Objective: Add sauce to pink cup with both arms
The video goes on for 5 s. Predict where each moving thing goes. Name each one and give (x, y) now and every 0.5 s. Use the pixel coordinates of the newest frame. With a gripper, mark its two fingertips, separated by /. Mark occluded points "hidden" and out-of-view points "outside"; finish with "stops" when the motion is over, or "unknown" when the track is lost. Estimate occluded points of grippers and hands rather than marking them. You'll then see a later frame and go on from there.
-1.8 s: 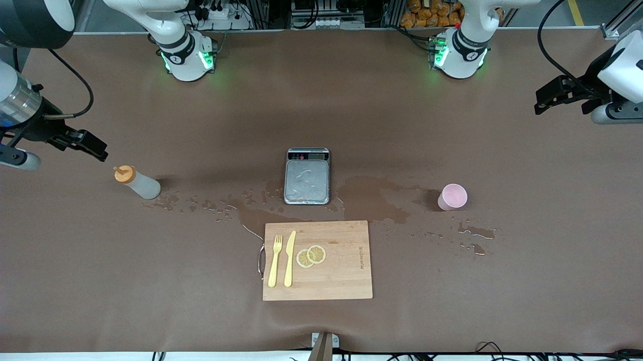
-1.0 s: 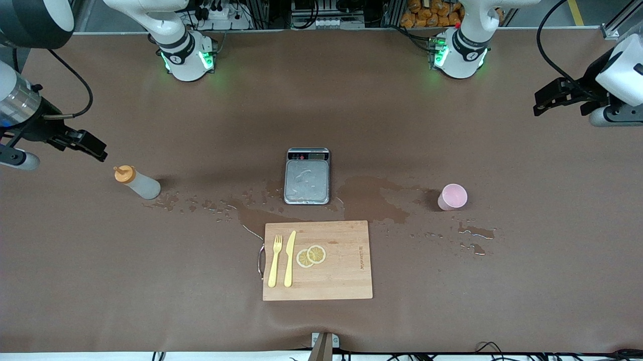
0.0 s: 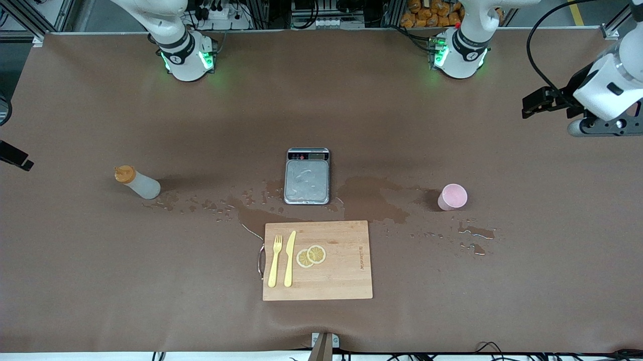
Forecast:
robot's left gripper: (525, 115)/(565, 114) (507, 139)/(544, 139) (502, 163)/(535, 161) (491, 186)/(521, 180) (477, 201)/(504, 193) (467, 203)/(492, 195) (459, 197)/(485, 191) (454, 194)/(479, 187) (454, 190)/(466, 187) (459, 190)/(460, 190) (463, 196)/(464, 196)
robot's right gripper: outside/(29, 167) outside/(11, 161) outside/(23, 157) (33, 146)/(46, 167) (56, 152)/(65, 173) (82, 159)/(86, 181) (102, 165)/(101, 188) (111, 168)/(109, 191) (122, 168)/(120, 191) (128, 169)/(127, 192) (136, 171)/(136, 194)

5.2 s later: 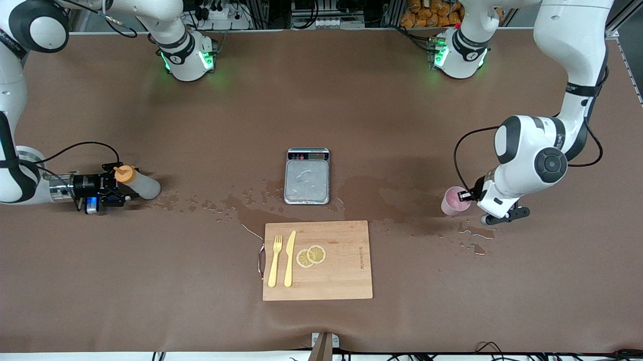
pink cup: (455, 202) (433, 194) (408, 184) (379, 179) (350, 176) (333, 178) (322, 177) (312, 174) stops
sauce bottle with orange cap: (140, 183) (140, 183) (139, 182) (136, 185) (131, 189) (114, 189) (105, 191) (106, 192) (119, 192) (140, 192) (160, 192)
robot's left gripper: (465, 198)/(466, 198) (441, 189)/(442, 189) (413, 177)/(414, 177) (401, 175)/(402, 174) (359, 169)/(360, 168) (342, 170)/(343, 169) (330, 170)/(331, 169) (319, 166)/(320, 165) (316, 167)/(317, 167) (306, 172)/(323, 161) (310, 174)/(335, 161)
robot's right gripper: (139, 171)/(139, 194) (144, 172)/(145, 189) (145, 174)/(145, 186) (139, 180)/(141, 193) (135, 183)/(138, 196) (114, 182)/(118, 196) (106, 185)/(112, 199) (107, 185)/(114, 199) (117, 187)/(123, 200) (139, 186)/(144, 200) (155, 185)/(158, 199)

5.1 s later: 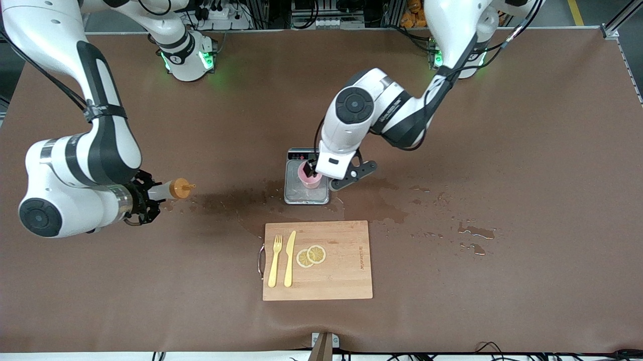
sauce bottle with orange cap: (165, 192) (189, 184) (213, 176) (237, 169) hidden hidden hidden hidden (232, 169) (201, 174) (178, 178)
robot's left gripper: (316, 173)/(342, 160) (364, 173)/(394, 162) (411, 167)/(443, 159) (433, 144)/(466, 137) (468, 147)/(503, 143) (481, 128)/(518, 125) (502, 119)/(541, 118) (502, 116)/(542, 118) (509, 116)/(549, 118) (512, 115)/(553, 120) (517, 116)/(558, 119)
robot's right gripper: (159, 184)/(162, 199) (183, 178)/(184, 193) (207, 168)/(207, 182) (228, 155)/(226, 169) (235, 145)/(232, 158) (241, 145)/(238, 157) (242, 146)/(239, 158) (241, 148)/(238, 160) (226, 156)/(225, 168) (196, 164)/(199, 176) (176, 168)/(181, 181)

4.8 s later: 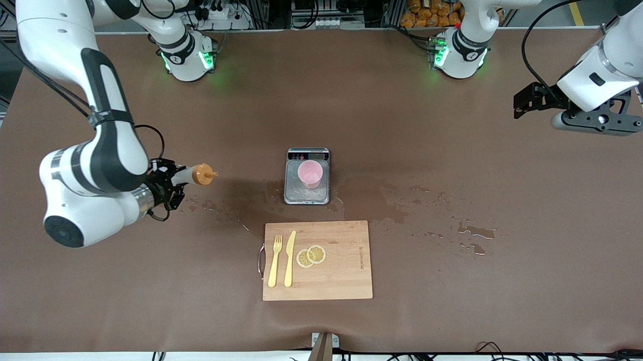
sauce bottle with orange cap: (187, 178) (164, 180) (153, 181) (142, 183) stops
robot's right gripper: (183, 167)/(187, 180) (165, 170)/(171, 182) (147, 174)/(154, 186) (138, 177)/(143, 187) (138, 177)/(142, 187) (143, 177)/(147, 188) (137, 174)/(144, 195) (123, 178)/(131, 201) (106, 172)/(119, 195) (110, 167)/(131, 188) (115, 159)/(143, 178)

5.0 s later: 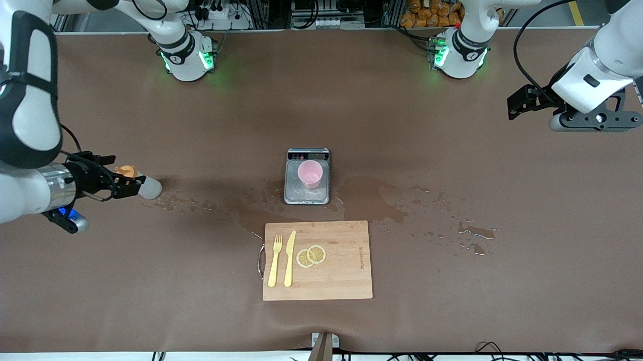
robot's right gripper: (116, 159)/(144, 178) (104, 159)/(135, 175) (93, 147)/(124, 159) (94, 150)/(125, 161) (87, 150)/(121, 159) (77, 150)/(112, 158) (72, 148)/(108, 156) (71, 147)/(107, 156) (66, 146)/(101, 154) (75, 143)/(110, 150) (80, 139)/(115, 147)

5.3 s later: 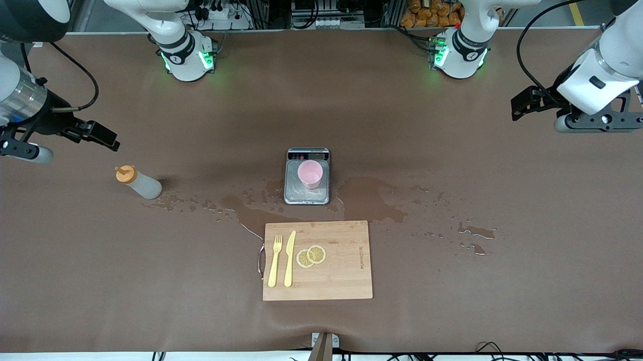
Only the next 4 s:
robot's right gripper: (82, 140)/(116, 147) (82, 140)/(117, 147) (85, 140)/(120, 146) (101, 135)/(136, 141) (96, 136)/(133, 142) (81, 143)/(119, 150) (61, 146)/(104, 144) (53, 137)/(96, 137) (65, 141)/(106, 141)

